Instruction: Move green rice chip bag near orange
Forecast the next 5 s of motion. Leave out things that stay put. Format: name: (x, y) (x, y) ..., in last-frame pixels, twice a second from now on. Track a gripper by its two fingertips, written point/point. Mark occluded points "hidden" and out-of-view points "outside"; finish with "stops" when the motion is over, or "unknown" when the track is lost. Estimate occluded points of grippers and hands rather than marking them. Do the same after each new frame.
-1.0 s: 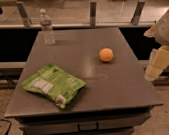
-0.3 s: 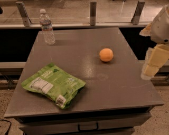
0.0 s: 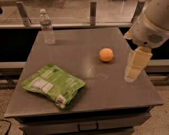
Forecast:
green rice chip bag: (54, 85) (54, 85) (54, 85) (54, 85) (54, 85) (54, 85) (54, 85) (55, 84) (60, 84) (74, 79) (84, 74)
robot gripper: (129, 80)/(124, 37) (104, 86)/(102, 43) (81, 91)/(82, 48) (71, 97)/(74, 54) (61, 103)/(66, 59) (59, 105)/(64, 64) (59, 105)/(63, 67) (64, 100)/(66, 73) (73, 88)/(73, 83) (86, 81)/(87, 76) (97, 75)/(97, 70)

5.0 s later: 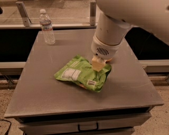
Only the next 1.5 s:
green rice chip bag: (84, 74) (92, 71) (97, 68) (98, 68)
robot gripper: (97, 75)/(97, 70) (105, 73)/(105, 68) (110, 71)/(110, 66) (112, 72)/(112, 67)

